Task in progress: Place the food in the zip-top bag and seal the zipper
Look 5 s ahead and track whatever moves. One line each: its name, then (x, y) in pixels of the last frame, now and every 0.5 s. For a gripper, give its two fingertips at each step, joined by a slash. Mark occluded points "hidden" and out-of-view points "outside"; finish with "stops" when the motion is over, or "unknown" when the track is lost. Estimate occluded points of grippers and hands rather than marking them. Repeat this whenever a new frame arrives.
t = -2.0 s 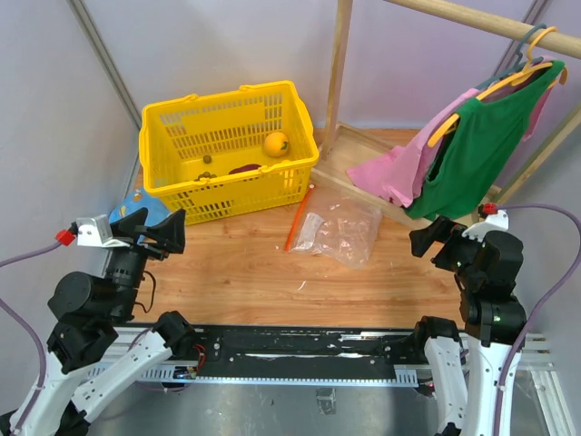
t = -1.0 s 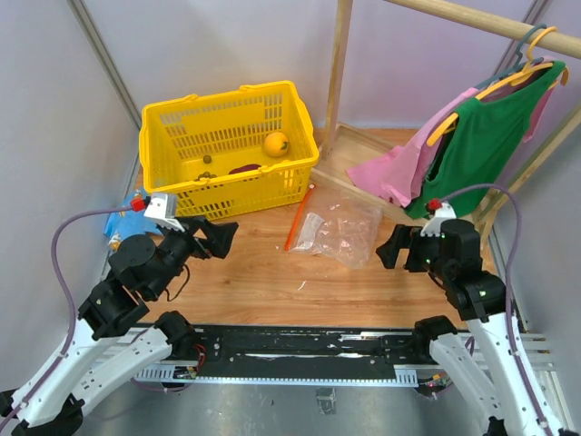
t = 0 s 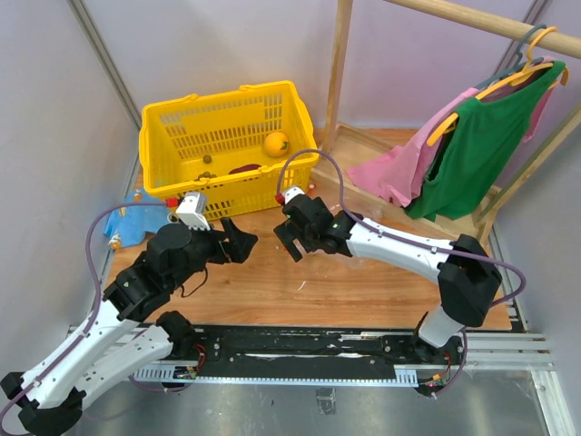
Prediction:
clear zip-top bag with orange zipper: (333, 226) (333, 226) (333, 226) (333, 226) (336, 227) (336, 228) (332, 230) (327, 233) (322, 236) (315, 239) (312, 242)
robot's left gripper: (228, 234)/(257, 236) (227, 234)/(257, 234) (219, 235)/(248, 230) (223, 242)/(251, 237) (228, 242)/(256, 237) (229, 238)/(257, 231) (236, 234)/(262, 226) (241, 233)/(264, 224) (249, 235)/(265, 224) (253, 235)/(267, 225) (257, 239)/(269, 230)
robot's right gripper: (295, 248)/(321, 228) (307, 239)/(334, 224) (321, 234)/(351, 224) (320, 244)/(349, 234) (326, 251)/(346, 243) (337, 246)/(337, 246) (331, 245)/(331, 245) (323, 245)/(323, 244) (315, 247)/(316, 247) (312, 250)/(312, 250) (311, 256)/(311, 256)

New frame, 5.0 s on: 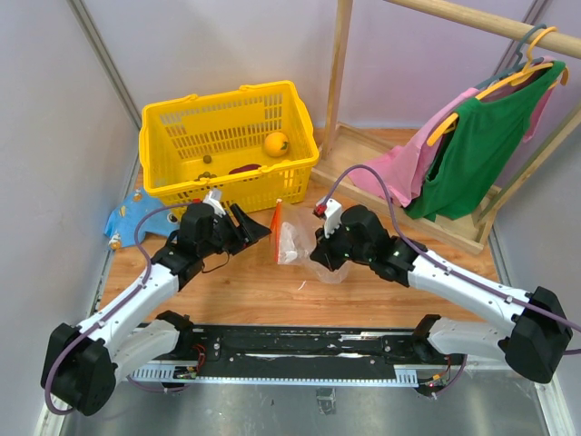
clear zip-top bag with orange zipper: (312, 243) (309, 246) (307, 243) (306, 233) (305, 227) (303, 227) (302, 226) (299, 221) (300, 221) (311, 224) (314, 226)
robot's left gripper: (257, 239)/(269, 230) (266, 243)/(271, 239) (273, 234)/(273, 234) (275, 208)/(275, 208) (295, 215)/(296, 215) (297, 217)/(297, 217) (298, 218)/(298, 218) (292, 213)/(293, 213) (290, 214)/(290, 214) (285, 218)/(306, 223) (284, 215)/(311, 218)
robot's right gripper: (311, 256)/(311, 256) (307, 261)/(308, 261) (307, 261)/(311, 256) (310, 238)/(333, 223) (306, 212)/(337, 201) (310, 212)/(341, 207) (305, 209)/(335, 207) (317, 217)/(342, 217) (327, 218)/(329, 218) (320, 212)/(321, 212) (317, 215)/(318, 215)

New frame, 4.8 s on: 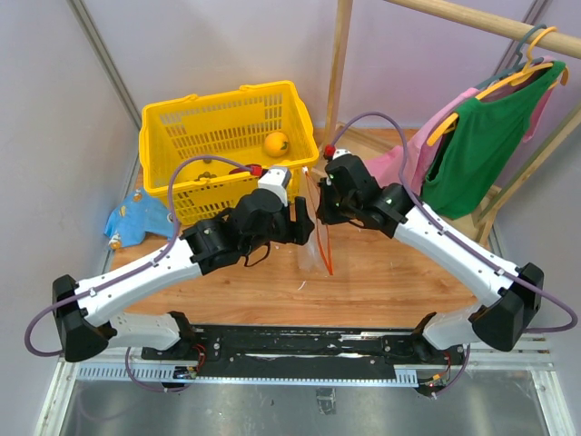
clear zip-top bag with orange zipper: (315, 225) (311, 226) (308, 227) (306, 228) (304, 228) (314, 225) (329, 222) (335, 222) stops
robot's left gripper: (287, 218)/(313, 223) (289, 216)/(316, 218) (294, 225)/(295, 225) (271, 220)/(271, 220) (286, 230)/(286, 230) (289, 220)/(290, 220) (295, 227)/(303, 226) (289, 191)/(314, 194) (220, 144)/(250, 139) (184, 160)/(210, 149) (185, 202)/(212, 195)
robot's right gripper: (318, 214)/(318, 214) (314, 218)/(315, 217) (322, 218)/(323, 218) (346, 210)/(347, 210) (334, 223)/(347, 221) (351, 212)/(351, 212) (358, 211)/(358, 211) (353, 211)/(354, 211) (356, 210)/(356, 209) (354, 212)/(355, 212) (353, 214)/(353, 214)

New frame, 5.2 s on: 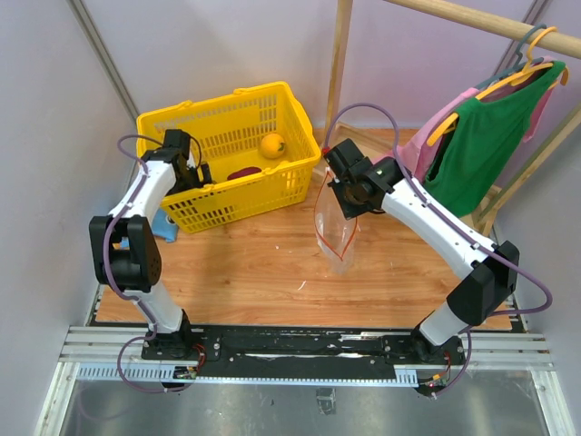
clear zip-top bag with orange zipper: (336, 225) (335, 225) (337, 225) (339, 224) (341, 221) (341, 216) (339, 216) (340, 216) (346, 217) (345, 222) (345, 225)
bunch of brown longans: (204, 191) (205, 192) (208, 185) (207, 161) (220, 134) (266, 133) (295, 149) (300, 168) (298, 184) (306, 194) (308, 202)
robot's left gripper: (185, 212)/(212, 204) (194, 219)/(218, 211) (210, 210)/(212, 209) (205, 178)/(206, 178) (206, 137)/(208, 137) (260, 151)/(261, 151) (287, 173)/(288, 173) (295, 195)/(297, 195) (286, 205)/(287, 205) (295, 213)/(296, 213) (288, 221)/(290, 221)
robot's right gripper: (351, 213)/(352, 213) (350, 214)/(351, 214) (351, 214)/(352, 214) (352, 213)/(353, 213) (353, 212)/(353, 211) (350, 205)/(351, 205) (345, 204)/(345, 204) (339, 200)/(339, 200) (335, 198)/(336, 198) (330, 202)/(330, 202) (329, 203)/(329, 203)

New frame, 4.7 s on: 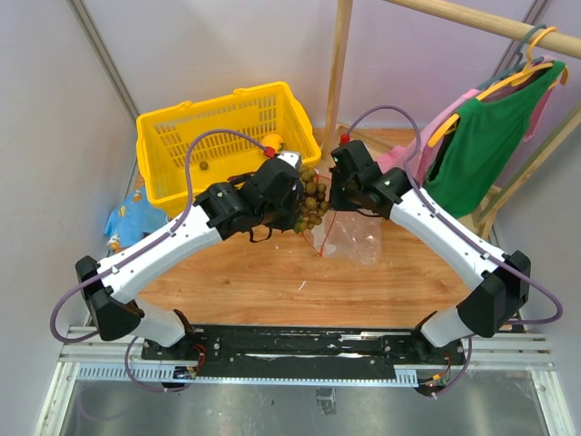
clear zip-top bag with orange zipper: (346, 224) (344, 225) (342, 225) (346, 225) (343, 222) (339, 224) (338, 228) (335, 229) (335, 227) (337, 222) (343, 216)
bunch of brown longans: (307, 199) (309, 204) (311, 210) (314, 221) (316, 226) (310, 221) (305, 216) (302, 212) (306, 218) (308, 219) (312, 223)
robot's left gripper: (293, 218)/(295, 219) (292, 223)/(293, 224) (301, 227)/(302, 227) (300, 240)/(301, 240) (305, 247)/(306, 248) (293, 227)/(295, 228) (288, 225)/(289, 225) (282, 220)/(283, 220) (300, 228)/(301, 229) (299, 232)/(300, 232) (305, 230)/(306, 231)
robot's right gripper: (330, 203)/(331, 203) (328, 204)/(329, 204) (327, 205)/(327, 205) (328, 206)/(328, 206) (322, 205)/(323, 205) (318, 206)/(319, 206) (317, 209)/(318, 209) (318, 210)/(319, 210) (317, 209)/(318, 209) (317, 207)/(317, 207) (314, 204)/(314, 204)

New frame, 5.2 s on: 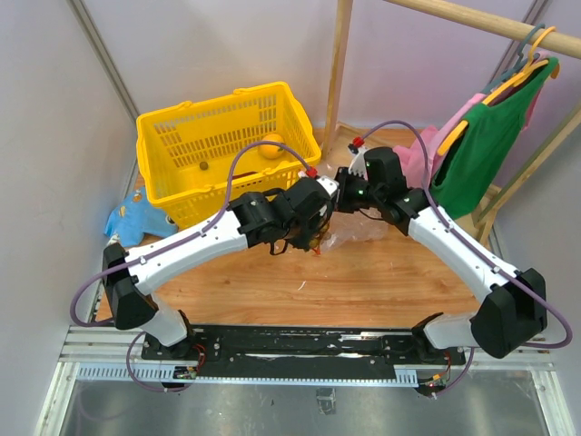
clear zip-top bag with orange zipper: (347, 213) (350, 213) (365, 223) (370, 229) (371, 230) (372, 228) (377, 229) (377, 224) (362, 208) (349, 193) (347, 182)
bunch of brown longans: (313, 225) (317, 227) (322, 228) (328, 228) (327, 225) (329, 223) (331, 220) (332, 220) (332, 222) (323, 208) (322, 199)
pink shirt on grey hanger: (447, 146) (446, 146) (449, 146) (454, 145) (457, 144) (458, 144) (460, 144) (458, 145) (453, 145) (448, 146) (447, 146)
robot's left gripper: (308, 239)/(309, 239) (305, 236)/(306, 236) (308, 233)/(309, 234) (313, 235)/(314, 236) (314, 234)/(315, 235) (314, 232)/(315, 233) (316, 233)/(317, 233) (318, 234)/(320, 235) (319, 234)/(320, 234) (310, 219)/(311, 219) (320, 217)/(321, 218)
robot's right gripper: (316, 203)/(316, 203) (311, 202)/(312, 202) (321, 204)/(325, 204) (332, 206)/(341, 206) (330, 203)/(331, 203) (326, 202)/(333, 201) (341, 199)/(348, 198) (347, 197)/(348, 197) (323, 198)/(323, 198) (315, 202)/(315, 202) (305, 200)/(306, 199)

